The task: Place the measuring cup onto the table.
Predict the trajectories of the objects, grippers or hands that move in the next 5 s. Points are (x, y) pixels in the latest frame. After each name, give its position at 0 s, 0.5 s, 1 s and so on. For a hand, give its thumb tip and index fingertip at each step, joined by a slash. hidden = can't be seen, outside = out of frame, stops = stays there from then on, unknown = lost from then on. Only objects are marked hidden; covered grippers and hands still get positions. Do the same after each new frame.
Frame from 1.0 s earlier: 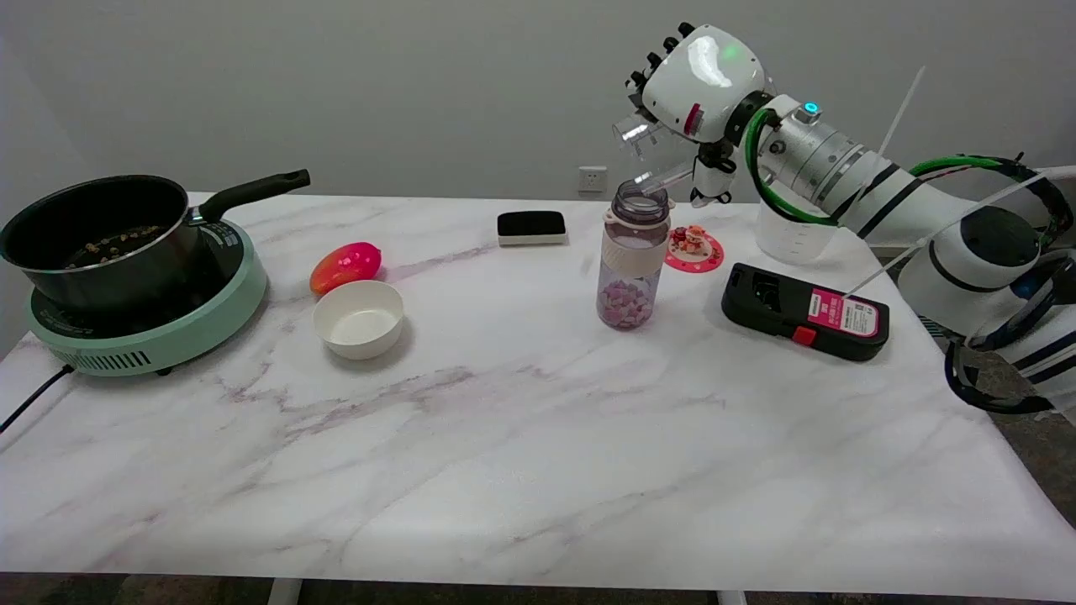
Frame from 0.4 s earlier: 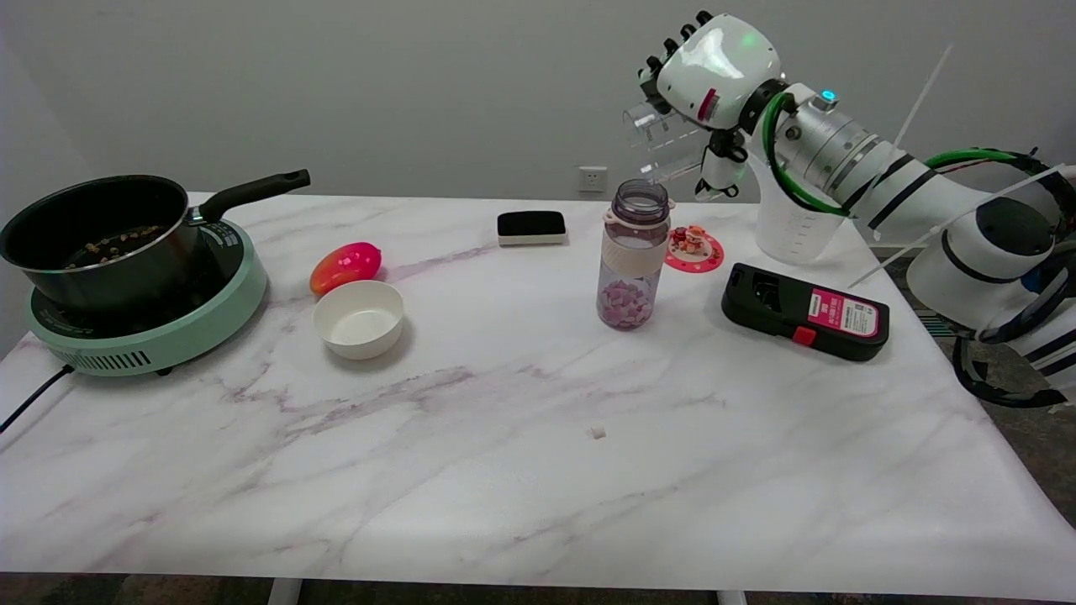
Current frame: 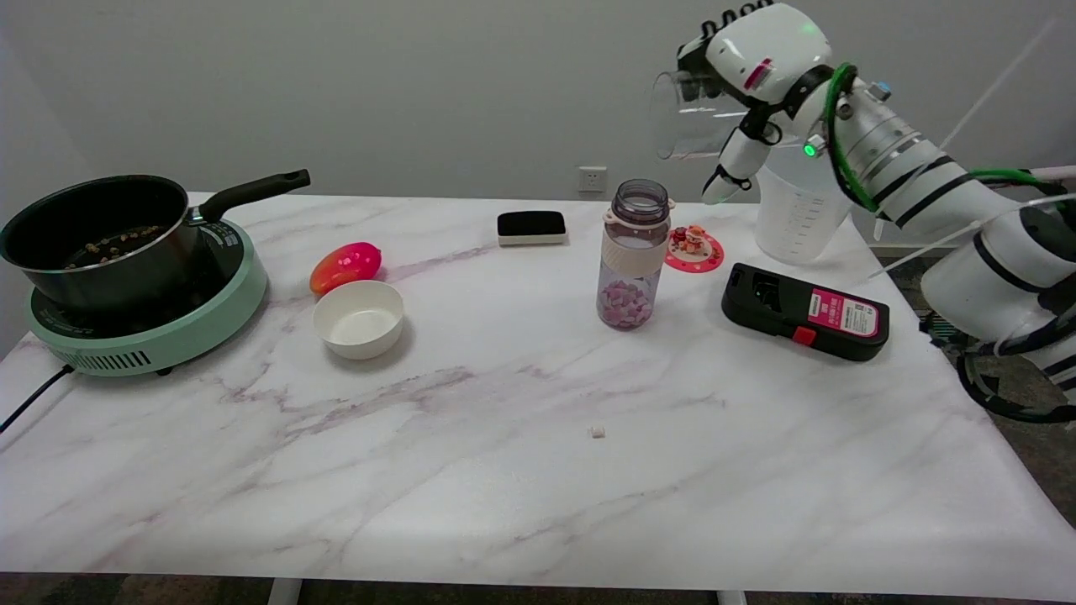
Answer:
clear plastic measuring cup: (704, 114) (745, 133) (767, 187) (750, 229) (733, 271) (718, 309) (712, 333) (708, 348) (705, 360) (703, 367) (705, 370)
white five-fingered robot hand: (708, 198)/(688, 94) (710, 217)/(725, 119) (710, 250)/(735, 161) (694, 286)/(720, 203) (678, 321)/(705, 245) (664, 354)/(691, 282) (656, 374)/(684, 299) (649, 390)/(679, 309) (645, 400)/(675, 320) (652, 386)/(673, 330) (656, 388)/(675, 326)

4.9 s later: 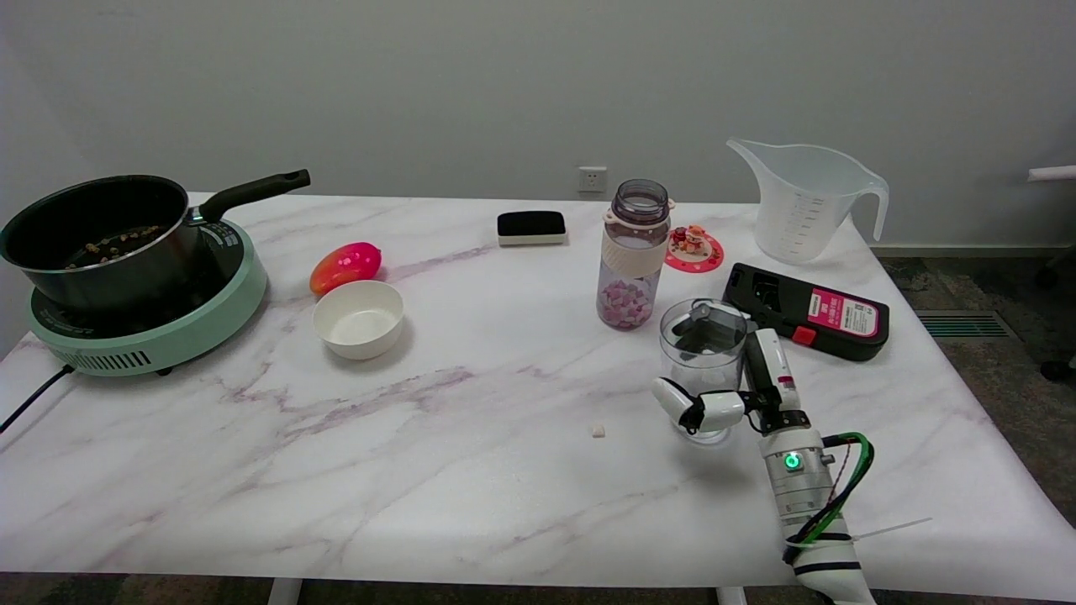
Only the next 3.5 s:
clear plastic measuring cup: (704, 370) (708, 370) (713, 371) (716, 371) (726, 373) stops
white five-fingered robot hand: (656, 383)/(674, 331) (659, 408)/(678, 304) (674, 437)/(693, 286) (683, 447)/(704, 277) (698, 441)/(722, 274) (728, 421)/(766, 264) (780, 381)/(848, 242) (832, 341)/(930, 221)

